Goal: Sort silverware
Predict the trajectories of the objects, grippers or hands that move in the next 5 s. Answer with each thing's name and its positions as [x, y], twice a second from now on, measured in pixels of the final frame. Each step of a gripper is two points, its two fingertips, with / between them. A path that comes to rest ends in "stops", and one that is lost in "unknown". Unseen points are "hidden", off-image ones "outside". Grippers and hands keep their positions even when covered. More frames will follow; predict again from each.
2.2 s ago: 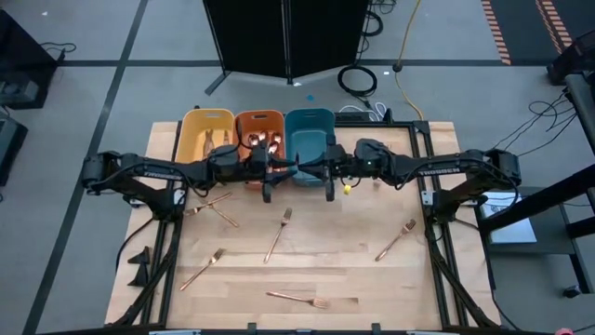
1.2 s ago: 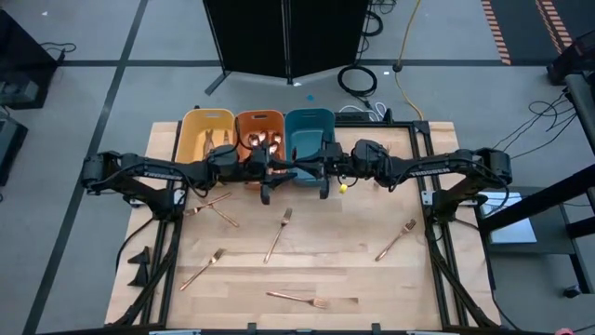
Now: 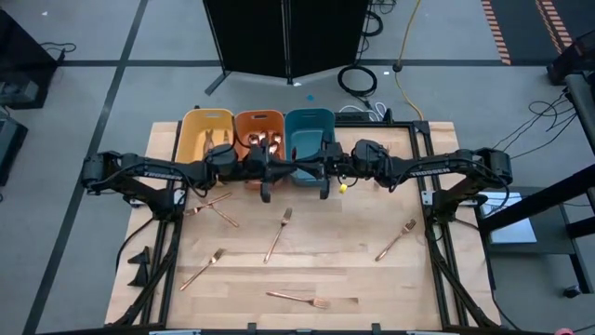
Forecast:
copper spoon: [294, 160] [292, 159] [271, 135] [263, 136] [260, 142] [259, 152] stops
robot's left gripper: [297, 166]/[297, 169] [297, 168]/[297, 168] [273, 138]/[273, 138] [262, 139]/[262, 139] [260, 139]/[263, 138] [261, 125]/[264, 126] [265, 159]/[267, 165] [275, 200]/[277, 208] [247, 218]/[250, 225] [214, 205]/[216, 212] [206, 198]/[209, 205]
robot's right gripper: [294, 162]/[294, 162] [294, 163]/[295, 158] [307, 169]/[308, 159] [307, 175]/[308, 165] [309, 182]/[310, 172] [309, 181]/[310, 172] [309, 181]/[309, 172] [311, 185]/[312, 175] [320, 205]/[320, 196] [321, 214]/[319, 204] [321, 214]/[319, 204]

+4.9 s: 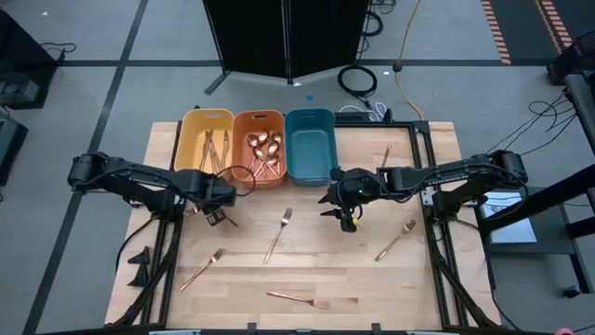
copper fork: [207, 204] [210, 208] [213, 212] [214, 213] [215, 213] [217, 214] [219, 216] [221, 217] hidden hidden hidden
robot's left gripper: [208, 198]/[212, 205] [205, 202]/[208, 208] [207, 208]/[209, 215] [205, 213]/[206, 213] [214, 209]/[214, 209] [223, 212]/[223, 212] [249, 215]/[249, 215] [250, 215]/[248, 221] [248, 214]/[245, 221] [246, 219]/[246, 219] [257, 220]/[257, 220]
robot's right gripper: [320, 214]/[319, 204] [321, 214]/[319, 204] [321, 214]/[319, 204] [321, 214]/[319, 204] [321, 214]/[319, 204] [321, 214]/[319, 204] [321, 214]/[319, 204] [321, 214]/[320, 204] [321, 214]/[320, 204] [322, 214]/[321, 204] [327, 204]/[326, 194]

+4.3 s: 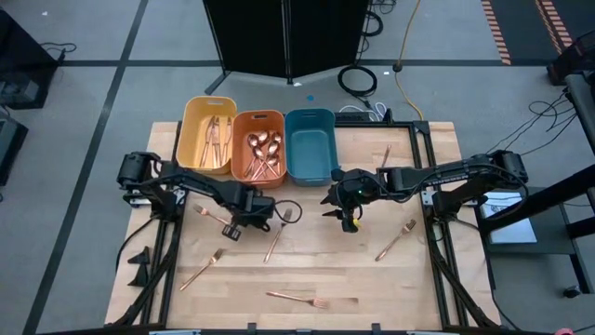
copper fork: hidden hidden hidden [287, 190] [302, 175] [317, 161] [322, 156] stops
robot's left gripper: [246, 218]/[245, 219] [252, 222]/[252, 222] [272, 203]/[272, 203] [290, 146]/[290, 146] [310, 132]/[310, 132] [314, 134]/[311, 135] [309, 128]/[305, 132] [229, 72]/[233, 77] [220, 81]/[220, 81] [223, 92]/[223, 92] [227, 106]/[227, 106]
robot's right gripper: [322, 214]/[321, 204] [324, 212]/[323, 202] [335, 194]/[336, 184] [337, 193]/[339, 183] [339, 186]/[342, 176] [338, 185]/[341, 175] [339, 182]/[342, 172] [334, 180]/[337, 170] [333, 184]/[336, 174] stops

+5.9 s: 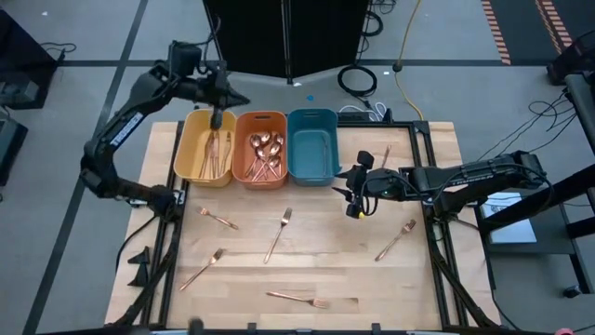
copper fork: [397, 239] [397, 239] [397, 239] [397, 239] [397, 239] [396, 238] [386, 233] [365, 224] [350, 227] stops
robot's left gripper: [249, 102]/[249, 102] [280, 185]/[280, 185] [328, 225]/[328, 225] [357, 252]/[357, 252] [352, 256]/[351, 261] [349, 256]/[348, 262] [347, 261]/[344, 266] [349, 254]/[347, 259] [350, 253]/[348, 258] [348, 251]/[345, 255] [347, 245]/[345, 250]
robot's right gripper: [332, 187]/[335, 177] [348, 193]/[352, 184] [373, 212]/[379, 206] [395, 236]/[403, 231] [398, 239]/[407, 238] [397, 231]/[406, 231] [395, 231]/[395, 231] [362, 211]/[362, 211] [344, 225]/[344, 225] [344, 234]/[344, 234] [345, 232]/[345, 232]

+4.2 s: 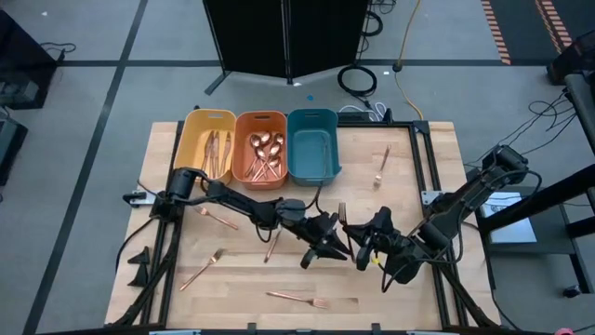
copper fork: [347, 231] [347, 230] [347, 229] [345, 223] [332, 194] [320, 165] [310, 143] [310, 152] stops
robot's left gripper: [349, 256]/[346, 261] [344, 251]/[341, 255] [350, 242]/[347, 246] [352, 236]/[351, 239] [353, 233]/[353, 234] [333, 161]/[333, 161] [310, 136]/[310, 136] [307, 135]/[310, 136] [303, 125]/[305, 128] [270, 173]/[272, 177] [266, 199]/[266, 204]
robot's right gripper: [344, 227]/[344, 227] [344, 238]/[344, 238] [345, 228]/[345, 228] [345, 223]/[345, 223] [345, 224]/[347, 220] [348, 222]/[356, 208] [349, 222]/[357, 209] [350, 222]/[358, 208] [350, 222]/[359, 208] [364, 202]/[375, 193] [377, 170]/[390, 167]

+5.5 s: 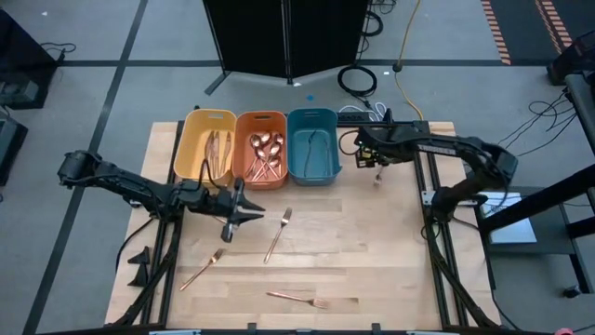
copper fork: [382, 167] [379, 166] [377, 167] [356, 183] [319, 222] [297, 248] [287, 247] [282, 240] [278, 236] [277, 235] [285, 220]
robot's left gripper: [265, 211]/[264, 216] [264, 214]/[263, 219] [264, 216]/[263, 221] [266, 211]/[265, 215] [276, 200]/[276, 202] [279, 229]/[280, 229] [280, 233]/[281, 234] [279, 237]/[280, 237] [278, 237]/[280, 238] [278, 238]/[278, 238] [283, 226]/[283, 226]
robot's right gripper: [374, 161]/[387, 159] [372, 175]/[383, 173] [378, 169]/[378, 169] [345, 173]/[345, 172] [320, 226]/[320, 226] [303, 242]/[303, 242] [294, 239]/[294, 239] [290, 232]/[290, 232] [287, 228]/[287, 228] [286, 227]/[286, 226] [291, 228]/[289, 222]

